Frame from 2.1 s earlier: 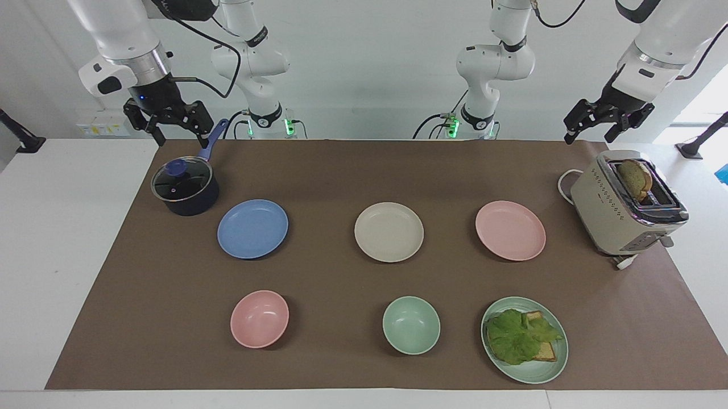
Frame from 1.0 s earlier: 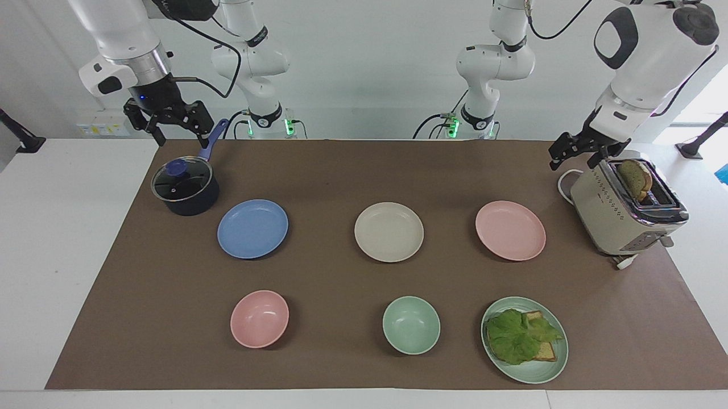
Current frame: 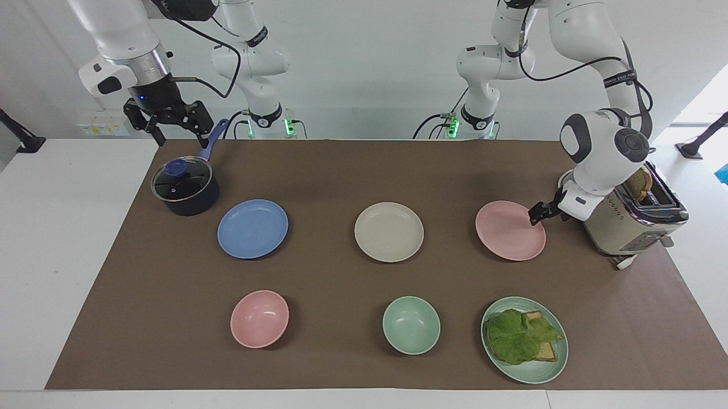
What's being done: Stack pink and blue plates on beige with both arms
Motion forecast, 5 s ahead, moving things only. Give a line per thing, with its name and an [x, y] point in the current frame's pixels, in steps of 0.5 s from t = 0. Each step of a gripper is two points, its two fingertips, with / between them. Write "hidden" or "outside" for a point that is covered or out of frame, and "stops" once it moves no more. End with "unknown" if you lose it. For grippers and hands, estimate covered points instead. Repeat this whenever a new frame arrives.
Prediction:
pink plate: [510, 231] [510, 231] [509, 230] [503, 223] [487, 210] [451, 209] [423, 210] [391, 225] stops
robot's left gripper: [535, 223]/[564, 219] [531, 224]/[558, 219] [533, 223]/[545, 221] [536, 216]/[538, 216] [526, 204]/[528, 204] [475, 202]/[477, 202] [435, 206]/[436, 206] [423, 217]/[424, 217] [417, 220]/[425, 219] [424, 224]/[452, 219] [507, 212]/[538, 209]

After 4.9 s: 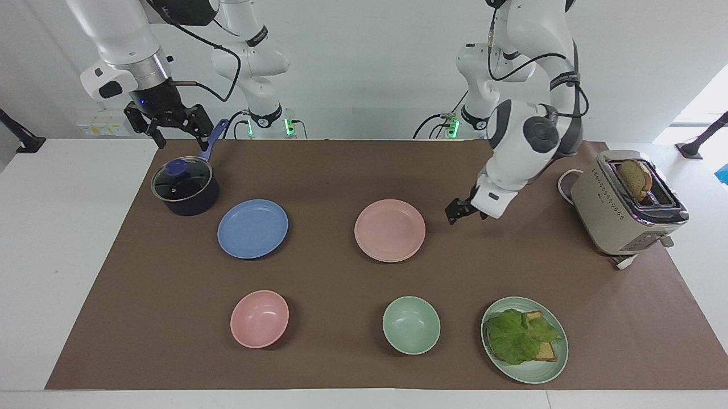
blue plate: [253, 228] [253, 228] [253, 228] [253, 228] [253, 229] [253, 230] [255, 228] [290, 224] [351, 219] [381, 220] [391, 222]
robot's left gripper: [500, 215]/[530, 211] [537, 196]/[571, 193] [556, 171]/[594, 168] [558, 148]/[597, 146] stops
robot's right gripper: [167, 150]/[206, 153] [175, 177]/[212, 179] [188, 224]/[221, 224] [200, 236]/[230, 235] [207, 237]/[232, 236] [219, 235]/[223, 235] [222, 224]/[223, 223] [265, 214]/[267, 214] [322, 213]/[324, 213] [349, 221]/[351, 221] [354, 225]/[356, 225]

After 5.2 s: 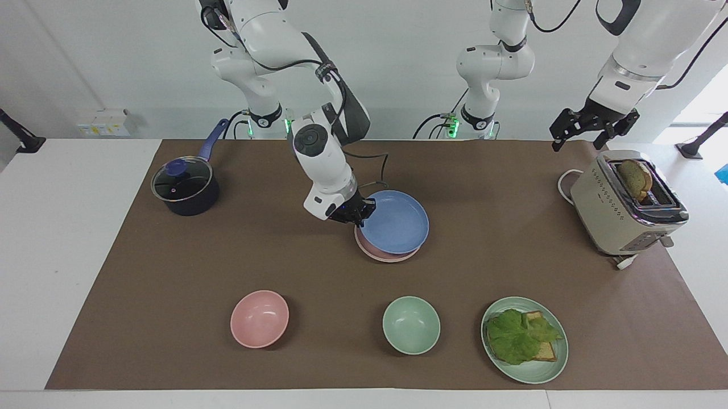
robot's right gripper: [359, 225]/[360, 225] [356, 230]/[357, 230] [354, 233]/[355, 233] [355, 234]/[358, 233] [341, 237]/[364, 231] [289, 240]/[324, 233] [267, 215]/[305, 212] [235, 172]/[277, 172] [209, 144]/[251, 147] [176, 116]/[216, 122] [179, 126]/[219, 131]

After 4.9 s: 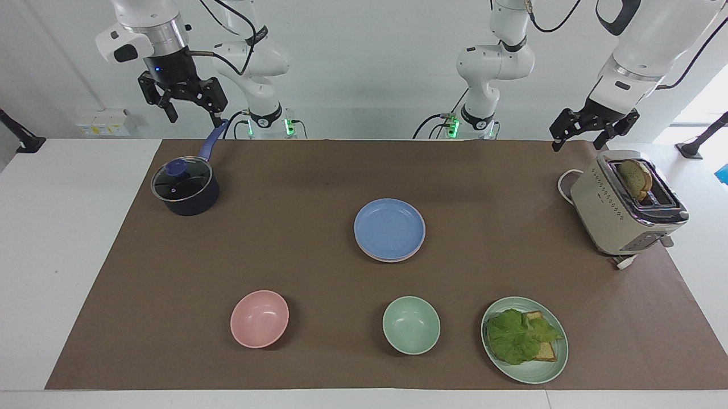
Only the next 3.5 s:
robot's right gripper: [176, 120]/[217, 125] [173, 131]/[212, 137] [172, 135]/[211, 139] [170, 136]/[210, 139] [170, 136]/[210, 139] [164, 135]/[203, 138] [159, 133]/[198, 137] [158, 133]/[198, 135]

